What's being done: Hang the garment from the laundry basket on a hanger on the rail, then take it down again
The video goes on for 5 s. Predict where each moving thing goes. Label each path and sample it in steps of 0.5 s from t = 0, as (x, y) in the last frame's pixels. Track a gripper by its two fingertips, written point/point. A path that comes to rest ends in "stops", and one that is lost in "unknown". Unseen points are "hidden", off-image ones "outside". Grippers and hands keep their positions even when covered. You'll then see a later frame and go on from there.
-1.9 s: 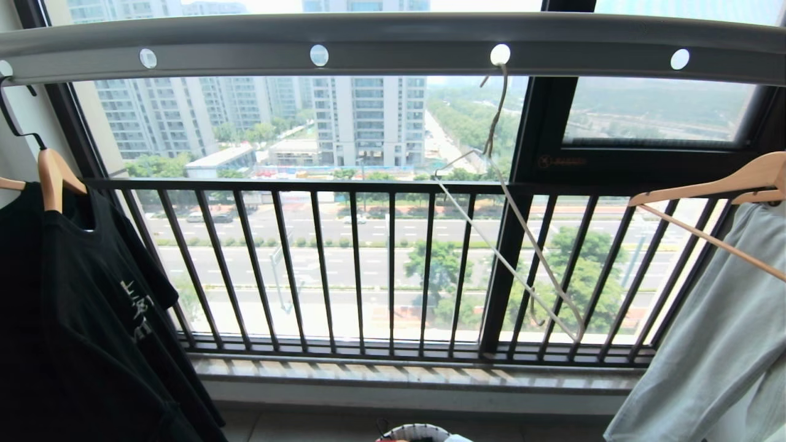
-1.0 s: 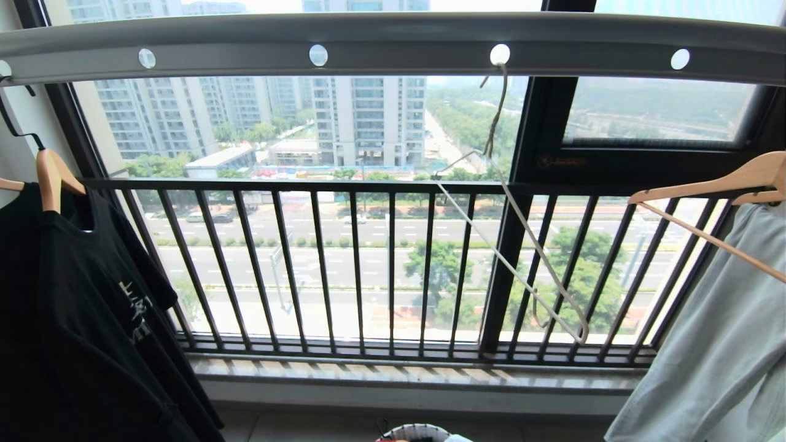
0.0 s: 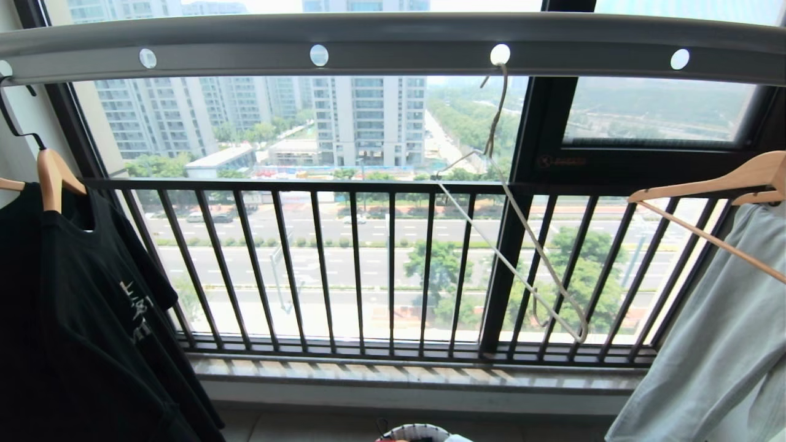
robot's right gripper: outside outside outside outside (744, 220)/(744, 220) (617, 199)/(618, 199) (537, 191)/(563, 186) (492, 205)/(548, 193) (470, 211)/(536, 198) (468, 222)/(537, 206) (463, 225)/(532, 208)

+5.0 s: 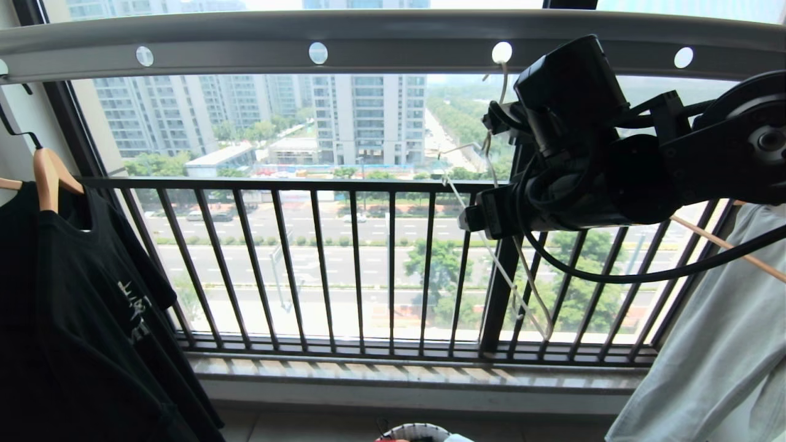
beige wire hanger: (497, 212) (517, 209) (529, 204) (530, 199) (532, 194) (568, 212) (604, 231) (589, 250) (553, 236) (556, 231) (565, 229)
robot's right gripper: (463, 225)/(532, 208) (481, 222)/(517, 213) (500, 216)/(503, 215) (506, 210)/(510, 209) (513, 210)/(516, 209) (548, 221)/(552, 220) (602, 274)/(606, 272) (579, 329)/(581, 325) (540, 302)/(541, 299) (536, 301)/(538, 299) (554, 298)/(556, 295)

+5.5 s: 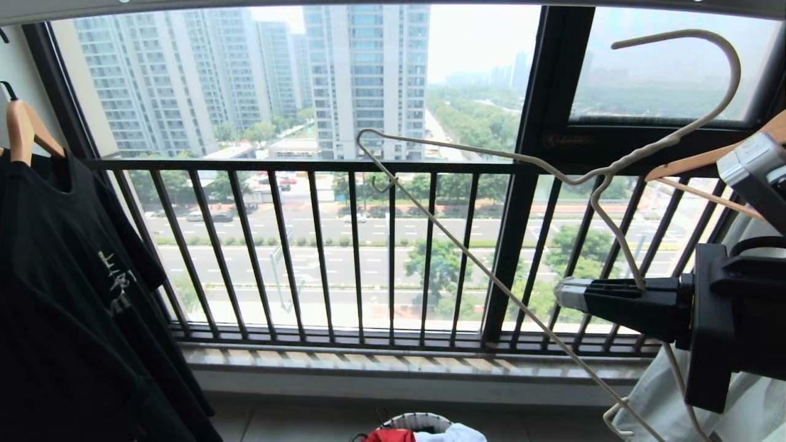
beige wire hanger: (575, 226) (586, 220) (598, 214) (600, 215) (601, 217) (605, 214) (612, 206) (619, 199) (627, 195) (632, 191) (634, 189)
red shirt: (389, 438) (388, 434) (387, 430) (387, 421) (387, 412) (387, 405) (387, 403) (387, 400) (387, 398) (387, 393) (387, 385)
robot's right gripper: (561, 296)/(563, 293) (567, 294)/(569, 291) (579, 291)/(580, 288) (582, 294)/(583, 291) (582, 293)/(584, 290) (583, 292)/(584, 289) (584, 288)/(586, 285) (591, 269)/(593, 266) (600, 259)/(602, 257) stops

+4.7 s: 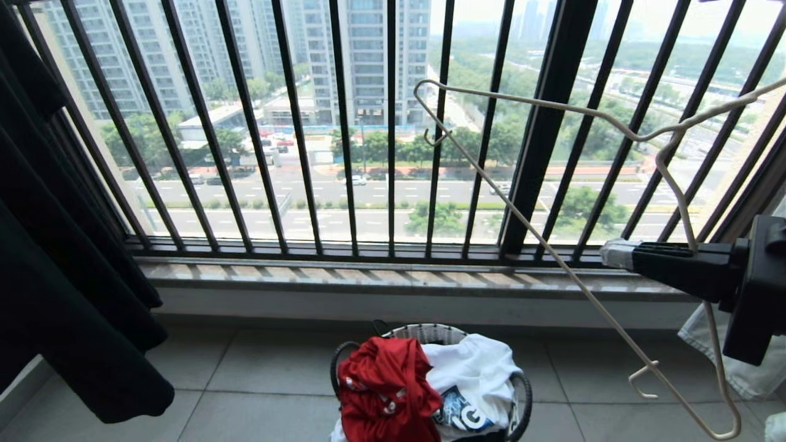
beige wire hanger: (634, 189) (634, 189) (633, 190) (627, 194) (617, 201) (607, 207) (612, 201) (620, 192) (628, 183) (621, 183) (615, 183)
red shirt: (387, 390) (387, 383) (387, 377) stops
robot's left gripper: outside outside outside outside outside outside outside (102, 362)/(105, 363) (309, 305)/(311, 306) (372, 309)/(394, 310) (357, 318)/(400, 322)
robot's right gripper: (605, 256)/(607, 254) (605, 256)/(607, 254) (605, 256)/(607, 254) (603, 260)/(605, 257) (594, 263)/(596, 261) (585, 267)/(587, 265) (589, 265)/(591, 262) (607, 249)/(609, 247) (603, 244)/(605, 242) (593, 230)/(596, 228) (586, 236)/(589, 234)

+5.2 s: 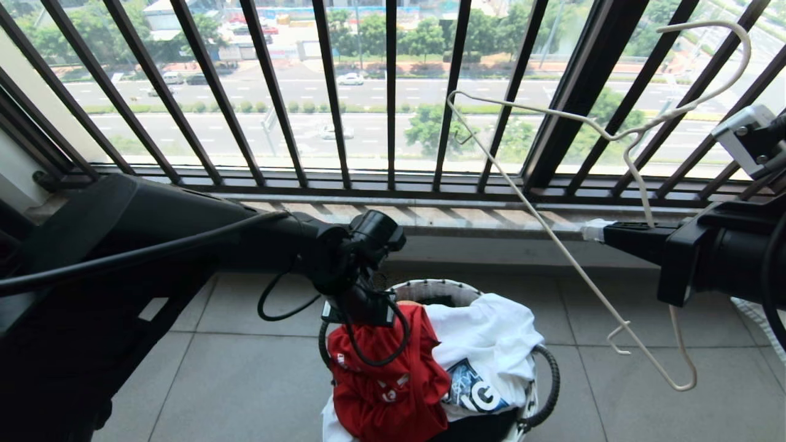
red shirt: (387, 371) (386, 377) (385, 383) (384, 389) (383, 388) (380, 382) (378, 377) (378, 377) (379, 384) (379, 393) (375, 391)
robot's left gripper: (355, 319)/(397, 323) (364, 343)/(366, 343) (341, 388)/(343, 390) (334, 415)/(336, 417) (324, 405)/(343, 422) (308, 371)/(350, 406) (314, 357)/(345, 381) (348, 356)/(350, 358) (378, 378)/(380, 380) (388, 398)/(390, 399) (370, 390)/(372, 391)

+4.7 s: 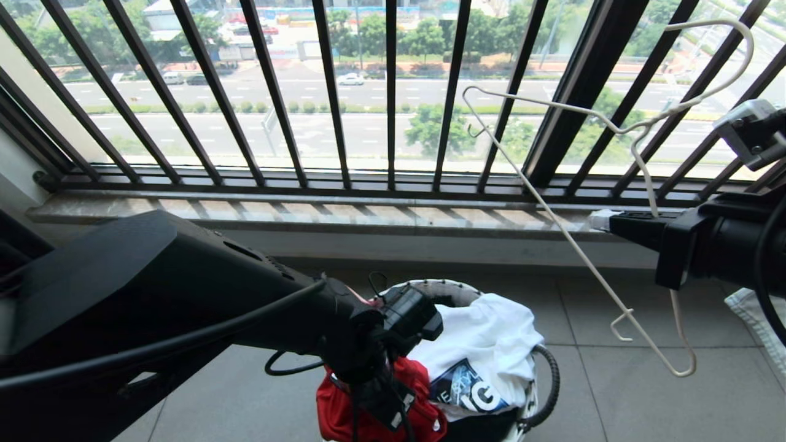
beige wire hanger: (619, 176) (619, 176) (619, 176) (619, 176) (615, 179) (607, 183) stops
red shirt: (379, 397) (373, 388) (371, 380) stops
robot's left gripper: (384, 402)/(386, 403) (360, 367)/(362, 368) (346, 331)/(348, 332) (355, 349)/(357, 350) (358, 340)/(366, 349) (363, 335)/(387, 364) (370, 340)/(398, 375) (371, 341)/(401, 378) (357, 338)/(388, 378) (363, 332)/(395, 369) (360, 339)/(391, 378)

